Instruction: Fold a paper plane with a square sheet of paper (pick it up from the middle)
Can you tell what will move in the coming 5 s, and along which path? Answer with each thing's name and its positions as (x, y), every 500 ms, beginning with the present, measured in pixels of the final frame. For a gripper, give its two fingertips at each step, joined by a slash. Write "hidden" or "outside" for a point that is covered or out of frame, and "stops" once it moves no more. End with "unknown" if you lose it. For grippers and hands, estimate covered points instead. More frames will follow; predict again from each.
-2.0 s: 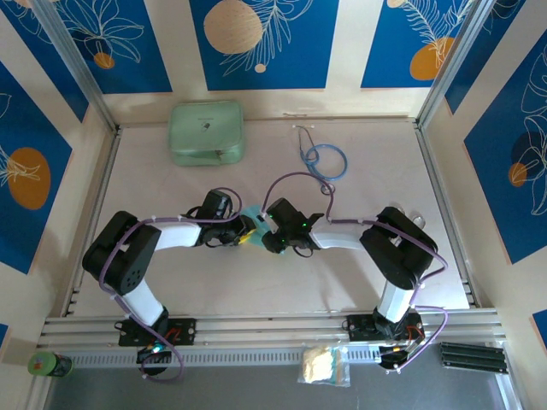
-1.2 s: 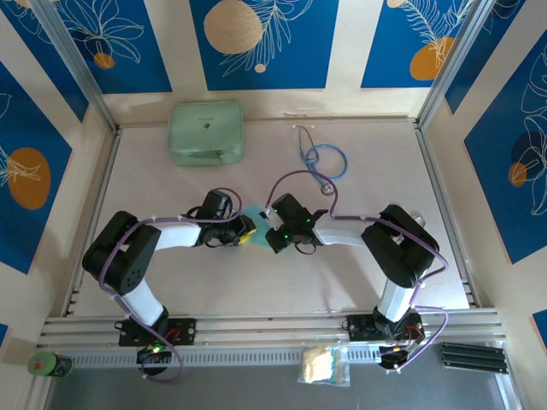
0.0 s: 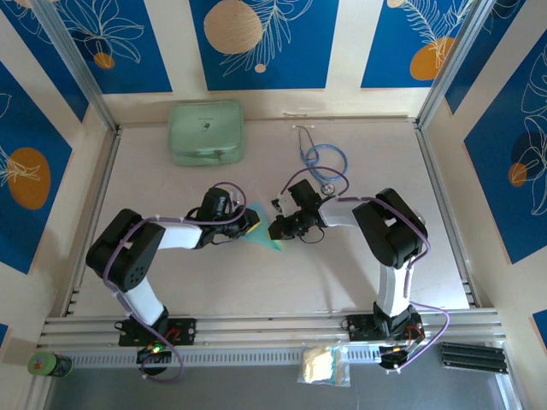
robot's left gripper: (258, 223)/(261, 220) (259, 224)/(261, 223) (257, 227)/(259, 225) (257, 227)/(259, 225) (257, 227)/(259, 225) (250, 229)/(254, 225) (249, 235)/(252, 232) (249, 235)/(252, 232) (254, 227)/(257, 224) (263, 218)/(265, 216) (264, 221)/(265, 219)

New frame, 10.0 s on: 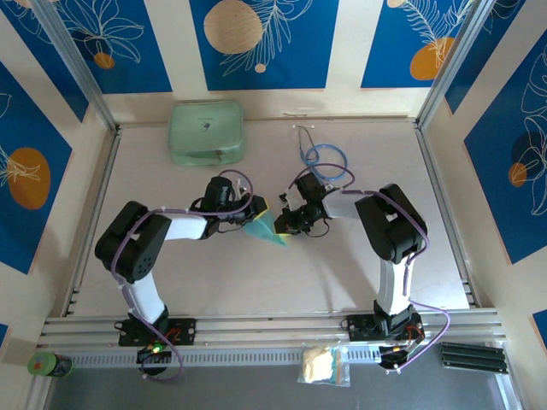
robot's left gripper: (266, 208)/(268, 206) (263, 217)/(265, 215) (264, 220)/(266, 217) (264, 221)/(266, 218) (264, 221)/(266, 219) (264, 221)/(266, 219) (264, 221)/(266, 219) (264, 221)/(267, 218) (268, 215)/(270, 213) (267, 221)/(269, 219) (267, 221)/(269, 219)
robot's right gripper: (276, 232)/(277, 232) (277, 232)/(278, 232) (277, 232)/(278, 232) (276, 232)/(278, 232) (282, 229)/(288, 230) (273, 232)/(277, 232) (276, 234)/(280, 234) stops

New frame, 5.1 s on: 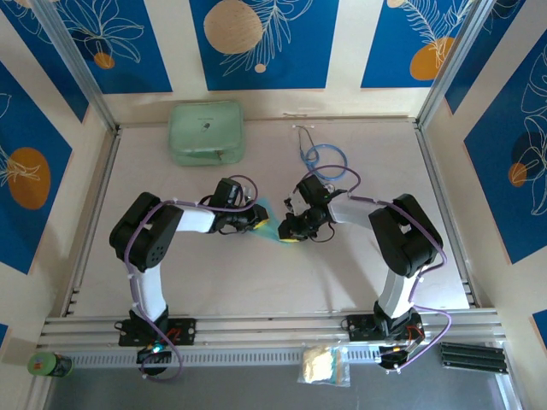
robot's left gripper: (267, 221)/(269, 219) (266, 221)/(269, 219) (266, 221)/(269, 219) (266, 221)/(269, 219) (266, 221)/(269, 219) (267, 220)/(269, 218) (272, 224)/(275, 222) (264, 220)/(267, 219) (248, 207)/(251, 205) (243, 190)/(246, 189) (263, 218)/(266, 217)

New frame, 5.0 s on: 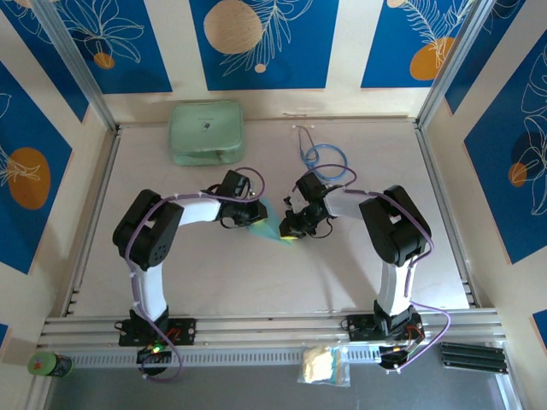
robot's left gripper: (263, 218)/(266, 216) (263, 218)/(266, 217) (262, 218)/(264, 217) (261, 218)/(264, 217) (261, 218)/(263, 217) (261, 218)/(264, 217) (261, 218)/(264, 217) (260, 216)/(267, 213) (231, 207)/(244, 197) (225, 219)/(238, 207) (233, 216)/(245, 204)
robot's right gripper: (282, 237)/(283, 237) (278, 226)/(279, 226) (277, 232)/(279, 232) (285, 237)/(286, 237) (289, 242)/(290, 242) (287, 239)/(288, 239) (286, 243)/(287, 243) (285, 236)/(287, 237) (277, 223)/(285, 223) (271, 223)/(277, 223) (268, 213)/(268, 213)

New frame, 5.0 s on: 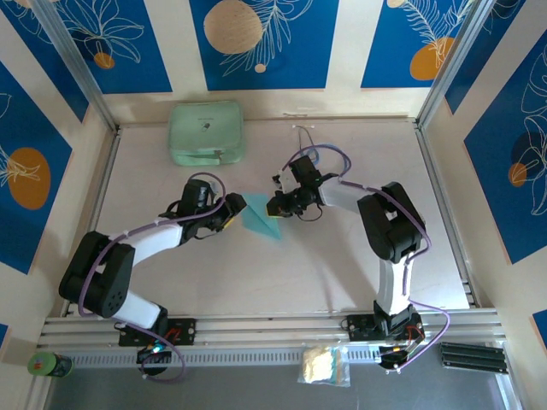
light blue folded paper: (259, 214) (254, 201) (253, 203) (256, 202) (257, 201) (256, 202) (244, 201) (229, 199) (231, 204) (239, 213) (245, 219)
robot's left gripper: (233, 217)/(245, 205) (250, 197)/(256, 187) (253, 196)/(258, 187) (251, 201)/(256, 192) (257, 196)/(259, 192) (258, 193)/(258, 193) (246, 186)/(247, 186) (238, 190)/(239, 190) (239, 199)/(241, 200) (246, 206)/(252, 210) (268, 220)/(280, 222)
robot's right gripper: (268, 214)/(269, 214) (264, 200)/(265, 200) (265, 201)/(266, 201) (266, 200)/(266, 200) (265, 202)/(266, 203) (271, 202)/(276, 205) (297, 196)/(308, 198) (318, 196)/(330, 199) (326, 199)/(338, 203) stops

